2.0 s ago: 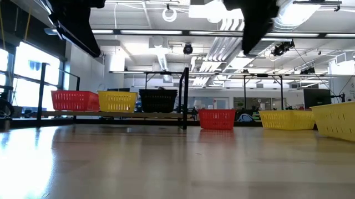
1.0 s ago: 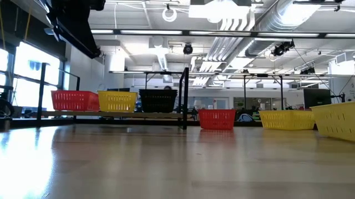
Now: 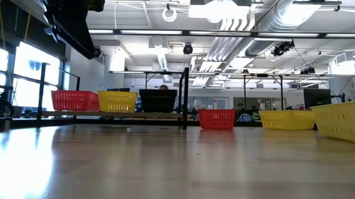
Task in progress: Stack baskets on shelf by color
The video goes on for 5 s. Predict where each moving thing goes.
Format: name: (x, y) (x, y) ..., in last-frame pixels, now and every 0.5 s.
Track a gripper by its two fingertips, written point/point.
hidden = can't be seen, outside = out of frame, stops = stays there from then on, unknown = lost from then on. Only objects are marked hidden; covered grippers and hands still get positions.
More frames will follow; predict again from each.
red plastic basket: hidden hidden hidden (282, 72) (205, 57) (171, 52) (158, 43) (153, 34) stops
robot's left gripper: (92, 58)/(93, 53) (92, 58)/(93, 53) (93, 58)/(94, 53) (99, 49)/(100, 44) (110, 31)/(108, 25) (112, 30)/(109, 26) (119, 24)/(117, 27) (131, 12)/(130, 17) (144, 30)/(143, 38) (148, 40)/(148, 49) (149, 46)/(149, 51)
robot's right gripper: outside outside outside (325, 57)/(325, 57) (216, 54)/(216, 54) (179, 48)/(179, 48) (170, 43)/(170, 43) (167, 36)/(167, 36) (167, 35)/(167, 35) (165, 34)/(165, 34) (162, 32)/(162, 32)

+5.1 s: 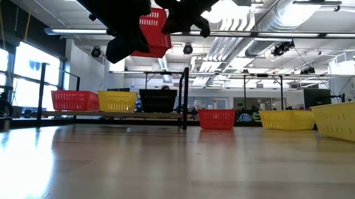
red plastic basket: (150, 33) (149, 38) (138, 48) (114, 46) (95, 42) (86, 44) (78, 48) (78, 60) (80, 74) (81, 67) (79, 69)
robot's left gripper: (149, 48)/(149, 51) (150, 51)/(150, 51) (140, 51)/(140, 51) (114, 44)/(114, 44) (92, 36)/(92, 36) (79, 31)/(79, 31) (75, 37)/(75, 37) (75, 53)/(75, 53) (77, 70)/(77, 70) (84, 62)/(84, 62) (74, 68)/(74, 68)
robot's right gripper: (161, 31)/(161, 31) (160, 31)/(161, 32) (157, 16)/(165, 22) outside/(172, 6) outside/(184, 7) outside/(184, 7) outside/(184, 7) outside/(184, 6) outside/(185, 8) (183, 5)/(188, 13) (184, 7)/(189, 14)

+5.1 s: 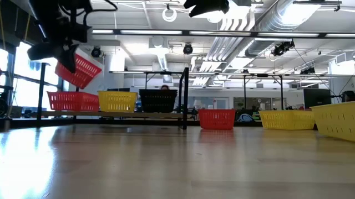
red plastic basket: (78, 70) (81, 76) (83, 76) (81, 75) (81, 77) (82, 79) (82, 83) (80, 94) (79, 98) stops
robot's left gripper: (75, 72)/(75, 72) (77, 79)/(77, 79) (82, 81)/(82, 81) (81, 71)/(81, 71) (81, 75)/(81, 75) (84, 76)/(84, 76) (84, 77)/(83, 78) (85, 76)/(83, 78) (88, 72)/(86, 73) (89, 77)/(87, 78) (99, 69)/(98, 69)
robot's right gripper: (184, 7)/(189, 14) (184, 6)/(188, 14) (184, 6)/(188, 14) (184, 6)/(188, 14) (184, 1)/(187, 10) outside/(187, 7) outside/(187, 7) outside/(187, 7) outside/(188, 7) outside/(188, 7) (204, 17)/(208, 26)

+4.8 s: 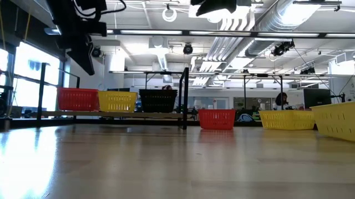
yellow plastic basket: (287, 120) (287, 120) (287, 120) (287, 120) (287, 120) (287, 120) (287, 120) (287, 120) (287, 120) (283, 116) (266, 95)
robot's left gripper: (93, 74)/(92, 74) (107, 60)/(105, 59) (127, 42)/(125, 41) (136, 21)/(137, 16) (138, 8)/(141, 4) (135, 14)/(138, 10) (135, 15)/(137, 12) (134, 18)/(137, 16) stops
robot's right gripper: (191, 4)/(195, 14) (229, 36)/(234, 41) (262, 60)/(270, 57) (265, 66)/(274, 66) (263, 89)/(271, 88) (276, 111)/(284, 109) (276, 113)/(285, 112) (277, 112)/(282, 112) (276, 113)/(278, 112) (278, 116)/(278, 116) (263, 90)/(264, 90)

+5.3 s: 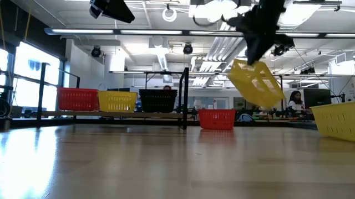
yellow plastic basket: (256, 83) (229, 46) (185, 25) (164, 50) (152, 91) (154, 110) (154, 119) stops
robot's left gripper: (132, 22)/(134, 20) (126, 30)/(128, 28) (117, 39)/(121, 35) (117, 39)/(122, 34) (114, 40)/(120, 35) (114, 41)/(120, 35) (113, 42)/(118, 36) (113, 41)/(117, 36) (111, 43)/(113, 39) (108, 45)/(109, 42) (108, 45)/(109, 42)
robot's right gripper: (250, 67)/(250, 67) (230, 17)/(230, 17) outside (190, 37)/(190, 37) (185, 90)/(185, 90) (187, 103)/(187, 102) (189, 99)/(182, 98) (181, 78)/(178, 80) (165, 71)/(168, 75) (167, 76)/(171, 80) (168, 98)/(173, 100)

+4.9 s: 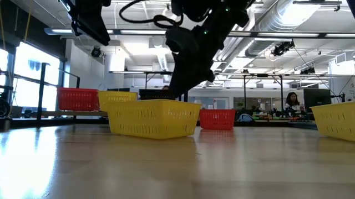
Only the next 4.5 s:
yellow plastic basket: (154, 119) (154, 119) (148, 89) (142, 60) (137, 49) (133, 49) (129, 49) (124, 51) (119, 56) (117, 62)
robot's left gripper: (108, 45)/(109, 42) (107, 45)/(109, 41) (107, 44)/(108, 40) (104, 38)/(104, 33) (115, 25)/(114, 21) (119, 35)/(118, 33) (124, 49)/(123, 50) (122, 45)/(121, 45) (112, 41)/(112, 41) (110, 53)/(110, 53)
robot's right gripper: (169, 93)/(173, 96) (171, 113)/(175, 115) (172, 115)/(172, 115) (162, 73)/(162, 73) (153, 48)/(153, 48) (148, 50)/(148, 50) (144, 46)/(144, 46) (140, 47)/(142, 48) (140, 35)/(149, 43) (154, 14)/(161, 21)

